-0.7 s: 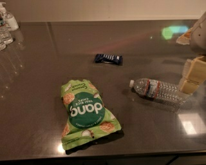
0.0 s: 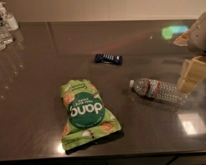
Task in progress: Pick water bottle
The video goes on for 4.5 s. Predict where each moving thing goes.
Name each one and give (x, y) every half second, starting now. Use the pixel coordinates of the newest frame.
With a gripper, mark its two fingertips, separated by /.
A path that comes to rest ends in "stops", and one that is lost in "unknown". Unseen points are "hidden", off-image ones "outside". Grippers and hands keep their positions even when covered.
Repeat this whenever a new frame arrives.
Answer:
clear plastic water bottle: (160, 91) (160, 91) (160, 91) (160, 91) (160, 91) (160, 91) (160, 91) (159, 89) (159, 88) (158, 87)
robot gripper: (175, 44)/(179, 95) (169, 51)/(175, 100) (164, 59)/(171, 104) (160, 65)/(168, 110) (158, 68)/(166, 112) (157, 72)/(165, 113) (156, 78)/(163, 112) (156, 78)/(161, 107) (156, 78)/(160, 101) (155, 78)/(159, 97)

